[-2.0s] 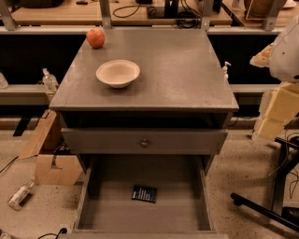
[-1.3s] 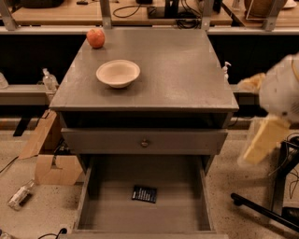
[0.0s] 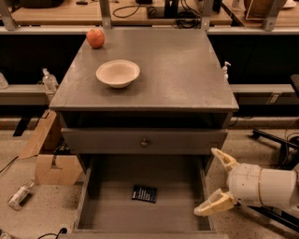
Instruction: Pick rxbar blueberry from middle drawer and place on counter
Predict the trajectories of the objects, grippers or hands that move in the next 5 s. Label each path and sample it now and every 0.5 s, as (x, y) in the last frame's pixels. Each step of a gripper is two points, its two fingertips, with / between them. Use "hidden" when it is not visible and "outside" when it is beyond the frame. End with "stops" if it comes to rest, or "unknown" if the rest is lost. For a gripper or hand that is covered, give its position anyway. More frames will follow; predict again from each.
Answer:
robot gripper with yellow fingers: (212, 149)/(195, 212) (200, 152)/(182, 209) (186, 157)/(169, 207) (172, 163)/(156, 206) (162, 167)/(148, 208) (153, 169)/(142, 211) (148, 173)/(139, 213) (145, 178)/(138, 215) (142, 185)/(136, 210) (139, 190)/(135, 205) (139, 190)/(136, 205)

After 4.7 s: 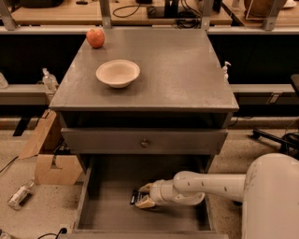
dark blue rxbar snack bar: (143, 199) (143, 200) (144, 205) (156, 212) (167, 206) (171, 182) (172, 174) (176, 163) (190, 131) (194, 102) (189, 75)
robot gripper with yellow fingers: (139, 190)/(135, 205) (139, 191)/(136, 206) (140, 194)/(136, 211) (151, 199)/(146, 217) (161, 193)/(154, 211) (166, 168)/(156, 185) (169, 160)/(157, 176) (172, 150)/(161, 164) (182, 122)/(174, 133) (184, 95)/(178, 104) (180, 68)/(175, 76)

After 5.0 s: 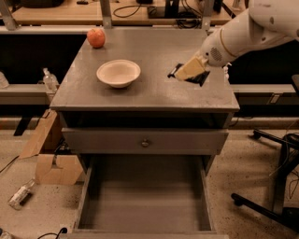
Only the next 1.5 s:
dark blue rxbar snack bar: (189, 75) (185, 53) (183, 46) (183, 52)
robot gripper with yellow fingers: (180, 68)/(175, 76) (176, 47)/(171, 54) (174, 39)/(169, 46) (176, 37)/(170, 45)

